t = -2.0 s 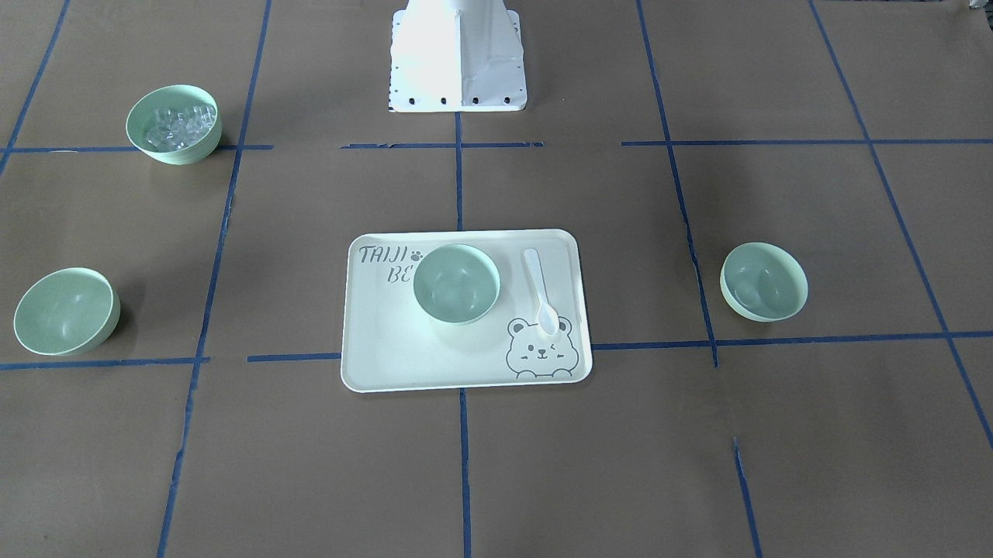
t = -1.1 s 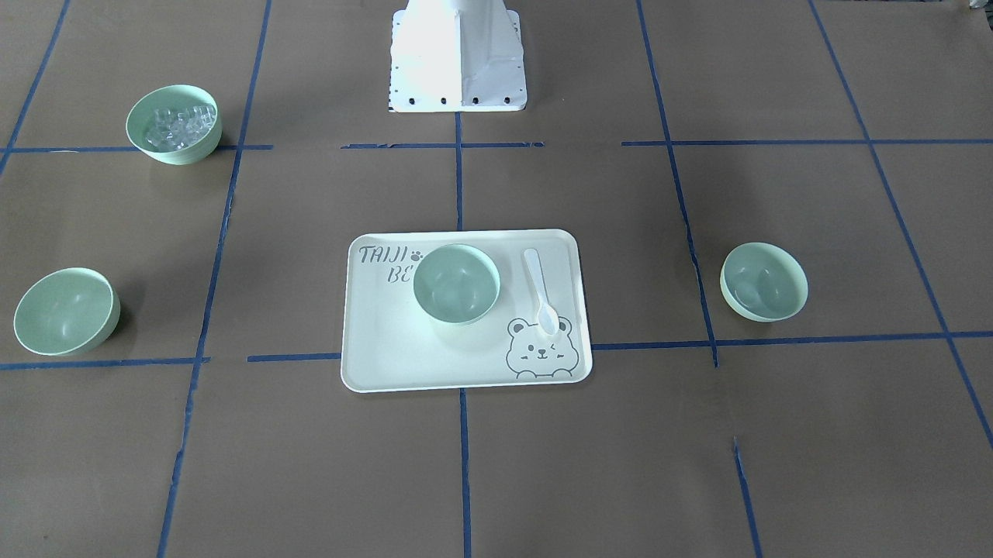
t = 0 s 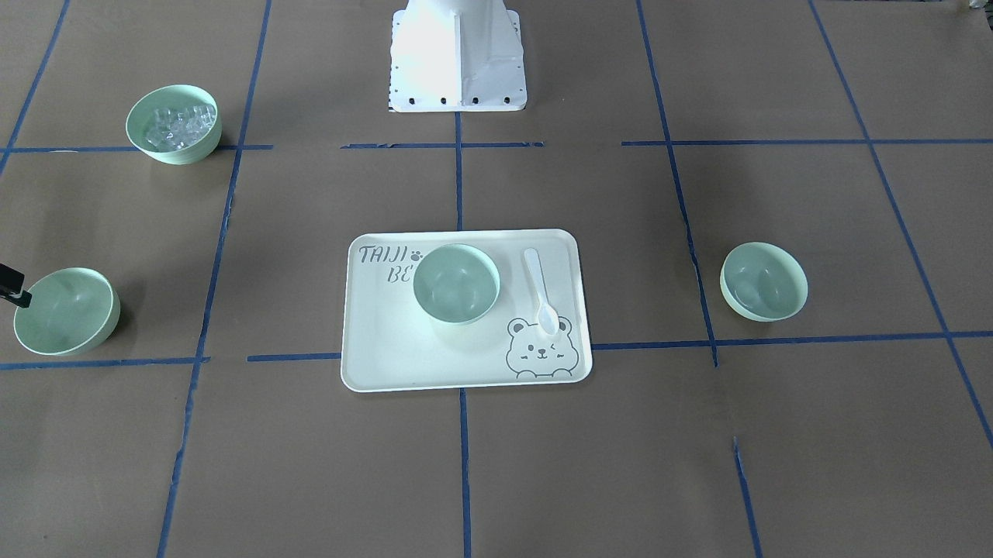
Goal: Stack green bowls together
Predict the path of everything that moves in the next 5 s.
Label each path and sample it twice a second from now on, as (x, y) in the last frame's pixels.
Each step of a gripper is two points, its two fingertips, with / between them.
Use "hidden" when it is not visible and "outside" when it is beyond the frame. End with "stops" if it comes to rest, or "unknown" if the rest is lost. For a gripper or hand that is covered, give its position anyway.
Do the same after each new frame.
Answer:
empty green bowl: (67, 312) (75, 307) (83, 303) (148, 290) (280, 266) (411, 242) (435, 252) (450, 265) (459, 274) stops
robot's right gripper: (28, 304)/outside (63, 314)/(8, 317) (53, 316)/(43, 317) (95, 284)/(92, 285) (268, 238)/(266, 239) (377, 248)/(374, 249) (412, 273)/(409, 274) (422, 275)/(420, 275) (421, 280)/(418, 281) (422, 281)/(419, 281) (429, 282)/(411, 282)

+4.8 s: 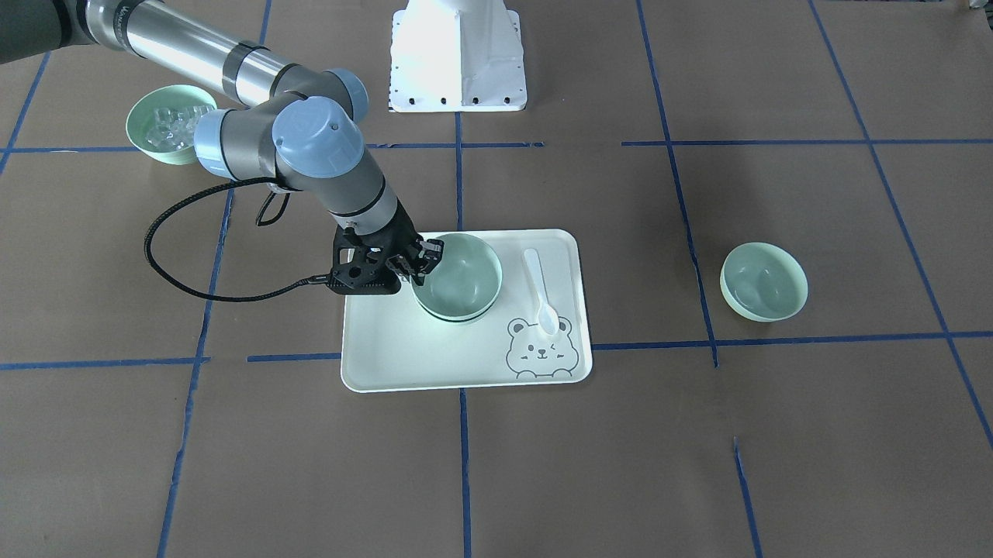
empty green bowl: (763, 282) (763, 282) (763, 282) (763, 282) (760, 282) (697, 277) (633, 272) (539, 264) (463, 260) (458, 266) (454, 272)
robot's left gripper: outside outside (976, 246)/(918, 224) (873, 270)/(824, 257) (819, 278)/(778, 272) (795, 285)/(781, 283) (731, 284)/(728, 284) (542, 260)/(539, 260) (497, 259)/(495, 259) (489, 265)/(486, 265) (494, 271)/(491, 271)
robot's right gripper: (422, 282)/(418, 282) (442, 280)/(400, 280) (371, 289)/(316, 288) (274, 309)/(218, 308) (265, 310)/(209, 309) (264, 310)/(209, 308) (258, 309)/(202, 308) (215, 311)/(159, 311) stops

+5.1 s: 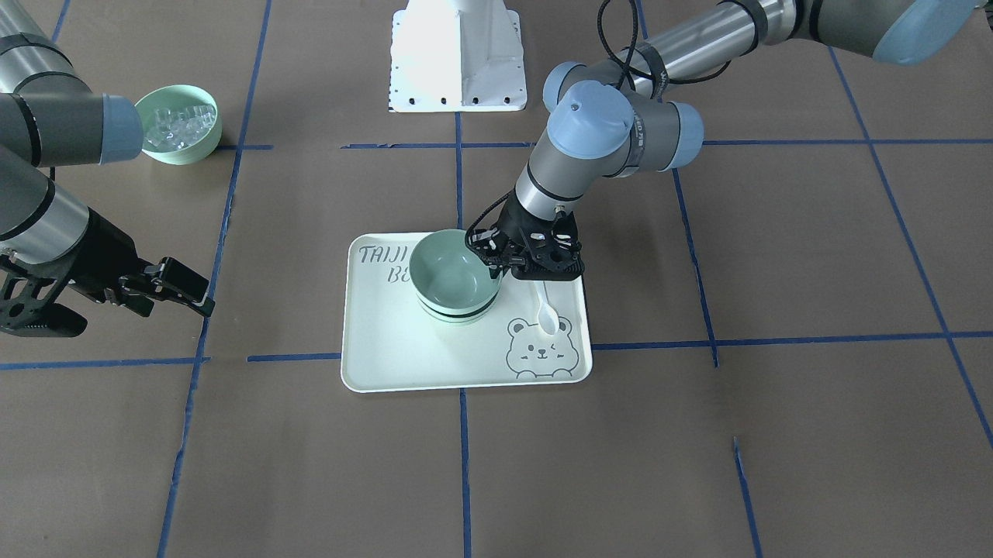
robot's left gripper: (495, 272)/(492, 272) (498, 272)/(495, 272) (520, 269)/(481, 267) (636, 267)/(576, 253) (878, 280)/(811, 258) outside outside outside outside outside outside
robot's right gripper: (210, 312)/(154, 312) (210, 311)/(154, 312) (210, 311)/(154, 312) (173, 315)/(116, 316) outside outside outside outside outside outside outside

